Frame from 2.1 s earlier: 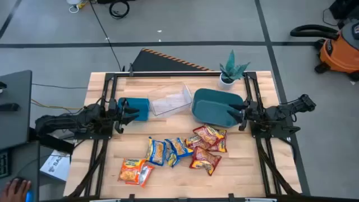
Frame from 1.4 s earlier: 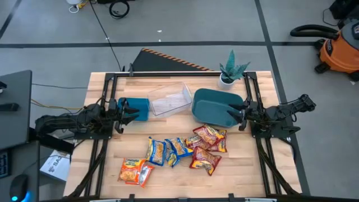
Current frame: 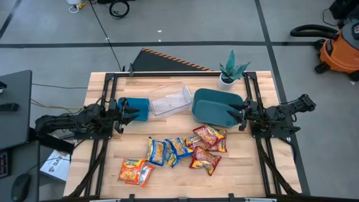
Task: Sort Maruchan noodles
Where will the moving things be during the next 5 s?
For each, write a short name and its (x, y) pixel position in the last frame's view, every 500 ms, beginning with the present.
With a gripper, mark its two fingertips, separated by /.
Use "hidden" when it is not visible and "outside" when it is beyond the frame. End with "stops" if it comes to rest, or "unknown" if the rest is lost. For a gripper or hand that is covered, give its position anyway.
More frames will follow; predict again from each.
blue noodle packet: (156, 151) (156, 151) (156, 151) (156, 151) (156, 151) (156, 151) (156, 152) (157, 148) (161, 122) (163, 98) (163, 100)
robot's left gripper: (140, 110)/(139, 115) (134, 106)/(132, 110) (136, 108)/(134, 112) (152, 117)/(152, 121) (161, 135)/(161, 139) (160, 142)/(160, 147) (159, 141)/(159, 145) (159, 142)/(159, 142) (158, 118)/(158, 118) (158, 89)/(158, 90) (164, 96)/(165, 96)

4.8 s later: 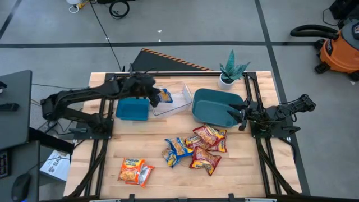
blue noodle packet: (163, 96) (163, 105) stops
robot's left gripper: (161, 91)/(161, 92) (162, 101)/(163, 101) (162, 101)/(162, 102) (164, 91)/(165, 95) (174, 127)/(173, 131) (173, 138)/(172, 143) (173, 141)/(172, 145) stops

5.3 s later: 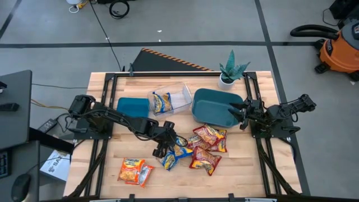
blue noodle packet: (179, 148) (175, 137) (168, 113) (165, 99) (165, 99) (168, 96) (163, 103) stops
robot's left gripper: (173, 142)/(173, 144) (171, 132)/(171, 133) (169, 105)/(169, 105) (162, 95)/(162, 96) (161, 95)/(161, 95) (162, 93)/(163, 94) (159, 103)/(159, 104) (156, 106)/(156, 108) (167, 118)/(166, 124) (156, 146)/(158, 150) (158, 152)/(161, 156)

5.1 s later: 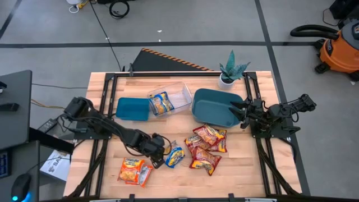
blue noodle packet: (172, 154) (172, 154) (173, 154) (172, 153) (175, 127) (177, 112) (179, 102) (180, 95) (179, 97) (178, 98) (178, 99)
robot's left gripper: (157, 154)/(160, 158) (158, 154)/(160, 158) (160, 154)/(162, 158) (160, 153)/(160, 153) (168, 125)/(168, 125) (170, 112)/(170, 112) (171, 98)/(171, 99) (174, 84)/(174, 85) (172, 90)/(172, 90) (170, 100)/(170, 100) (166, 100)/(168, 103)

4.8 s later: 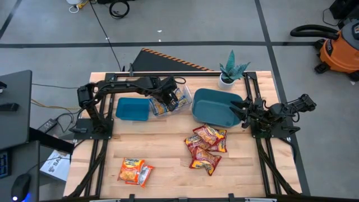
dark red noodle packet: (209, 135) (209, 135) (209, 135) (209, 135) (209, 135) (209, 135) (209, 135) (209, 135) (211, 133) (207, 119) (208, 110)
robot's left gripper: (170, 102)/(171, 103) (178, 100)/(180, 105) (184, 115)/(184, 120) (193, 125)/(193, 129) (196, 133)/(196, 137) (196, 132)/(194, 136) (195, 130)/(193, 133) (196, 129)/(194, 132) (199, 128)/(199, 128) (211, 110)/(211, 110) (210, 91)/(210, 91)

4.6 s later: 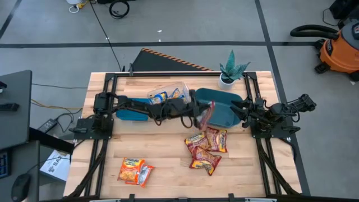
dark red noodle packet: (206, 116) (209, 109) (212, 102) (211, 100) (209, 103) (206, 106) (204, 108) (203, 111) stops
robot's left gripper: (211, 104)/(211, 105) (209, 90)/(209, 90) (215, 94)/(215, 94) (208, 98)/(208, 98) (205, 96)/(205, 96) (207, 104)/(207, 104) (199, 108)/(199, 109) (200, 113)/(199, 118) (197, 132)/(195, 136) (195, 134)/(194, 138) (187, 138)/(186, 143)

